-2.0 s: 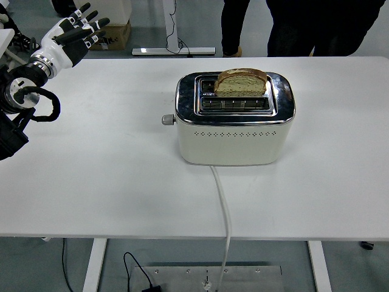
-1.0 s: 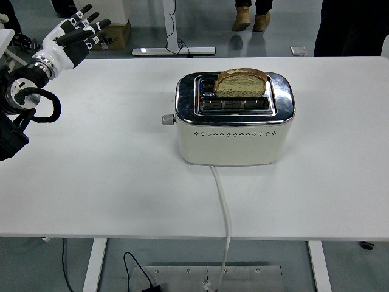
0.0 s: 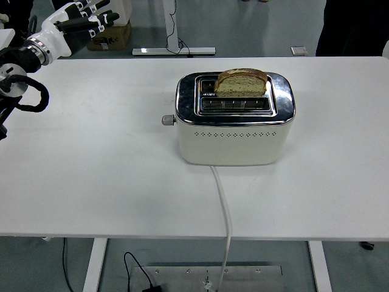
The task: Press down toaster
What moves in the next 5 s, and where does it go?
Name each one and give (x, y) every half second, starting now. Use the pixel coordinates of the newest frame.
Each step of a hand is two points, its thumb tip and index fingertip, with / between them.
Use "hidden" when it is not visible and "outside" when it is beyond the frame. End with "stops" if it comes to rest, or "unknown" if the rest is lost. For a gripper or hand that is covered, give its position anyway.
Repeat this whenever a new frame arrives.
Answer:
black and white robot hand: (119, 16)/(109, 1) (123, 31)/(125, 8) (129, 71)/(146, 22) (113, 77)/(148, 25) (101, 101)/(143, 54) (103, 125)/(147, 83) (108, 143)/(151, 103) (108, 152)/(151, 113) (108, 161)/(151, 123) (113, 150)/(154, 111) (124, 152)/(164, 112)

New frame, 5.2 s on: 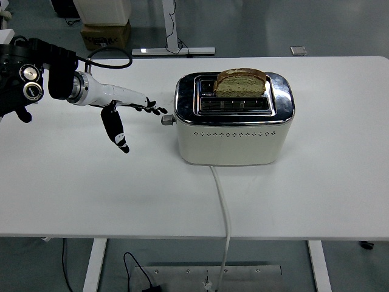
bread slice: (241, 86) (241, 87) (241, 88) (240, 91) (240, 96) (239, 98) (238, 96) (238, 80) stops
gray toaster lever: (168, 120) (168, 120) (168, 122) (169, 125) (170, 130) (170, 133) (171, 135) (168, 120) stops
black and white robot hand: (128, 153)/(167, 113) (131, 154)/(170, 114) (132, 159)/(171, 119) (132, 162)/(170, 122) (134, 167)/(171, 128) (134, 172)/(170, 132) (130, 176)/(165, 136) (112, 170)/(144, 130) (99, 114)/(120, 70) (124, 46)/(130, 5) outside

